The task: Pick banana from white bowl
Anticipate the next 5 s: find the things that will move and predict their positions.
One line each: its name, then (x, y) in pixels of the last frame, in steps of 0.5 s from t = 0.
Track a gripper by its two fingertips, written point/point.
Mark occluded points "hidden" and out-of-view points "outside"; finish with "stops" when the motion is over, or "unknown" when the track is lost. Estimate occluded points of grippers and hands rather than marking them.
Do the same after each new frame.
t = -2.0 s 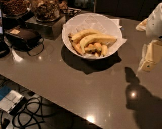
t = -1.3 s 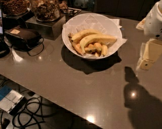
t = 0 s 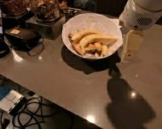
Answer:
robot gripper: (125, 62)/(120, 20) (113, 52)/(108, 15) (108, 47)/(104, 13) (106, 46)/(103, 14) (103, 43)/(101, 19) (101, 41)/(99, 24) (101, 42)/(99, 26) (100, 43)/(99, 29) (100, 44)/(99, 30) (100, 46)/(99, 32) (100, 46)/(99, 33)

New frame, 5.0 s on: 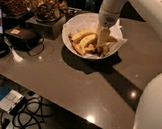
large yellow banana: (96, 40) (96, 40) (96, 40) (96, 39) (95, 38) (95, 37) (95, 37) (96, 34) (97, 29) (96, 24) (94, 23)
robot gripper: (100, 46)/(99, 33) (100, 44)/(100, 34) (100, 43)/(100, 35) (100, 42)/(99, 34) (100, 40)/(99, 32) (99, 39)/(99, 31) (99, 39)/(98, 31) (100, 35)/(99, 27) (101, 30)/(100, 22) (101, 27)/(99, 17) (98, 25)/(97, 15)

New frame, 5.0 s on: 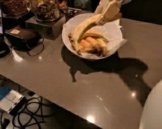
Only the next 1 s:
large yellow banana: (94, 23) (91, 24) (88, 23)
robot gripper: (98, 25)/(97, 15) (95, 27)/(94, 16) (93, 25)/(92, 15)

